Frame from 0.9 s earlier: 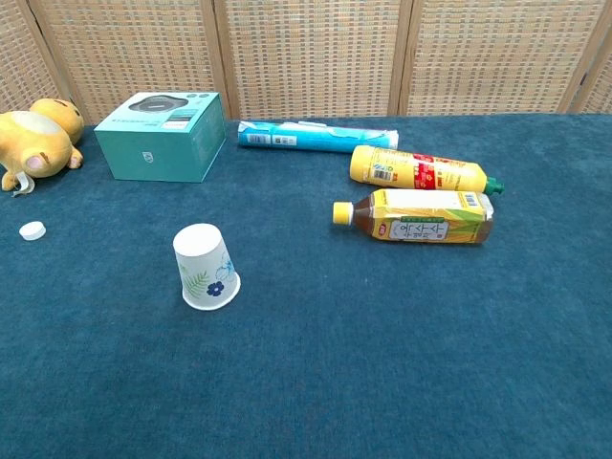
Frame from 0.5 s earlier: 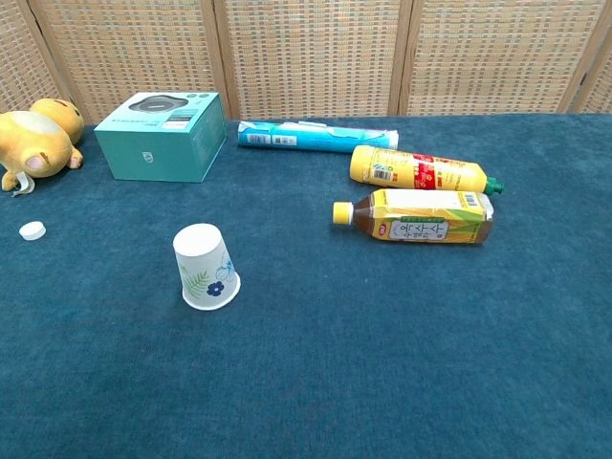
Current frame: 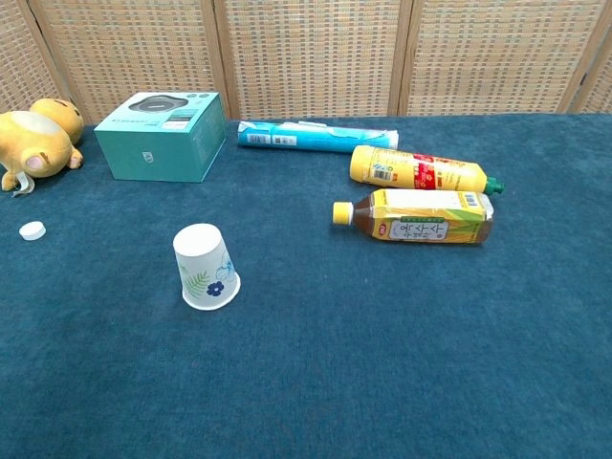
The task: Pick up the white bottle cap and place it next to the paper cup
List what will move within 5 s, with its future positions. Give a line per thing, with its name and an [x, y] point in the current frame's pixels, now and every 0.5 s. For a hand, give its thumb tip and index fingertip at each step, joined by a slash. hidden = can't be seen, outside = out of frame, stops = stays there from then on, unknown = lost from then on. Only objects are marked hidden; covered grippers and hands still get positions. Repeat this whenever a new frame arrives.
white bottle cap: [32, 230] [32, 230] [32, 230] [32, 230] [31, 230] [55, 210] [119, 195] [182, 217] [201, 227] hidden hidden
five-fingered robot hand: outside [0, 227]/[16, 197] [23, 234]/[37, 211] [24, 239]/[35, 220] [24, 237]/[30, 221] [48, 217]/[55, 198] [111, 203]/[121, 183] [175, 224]/[183, 205] [194, 235]/[203, 215] [200, 246]/[210, 226] [189, 241]/[217, 177]

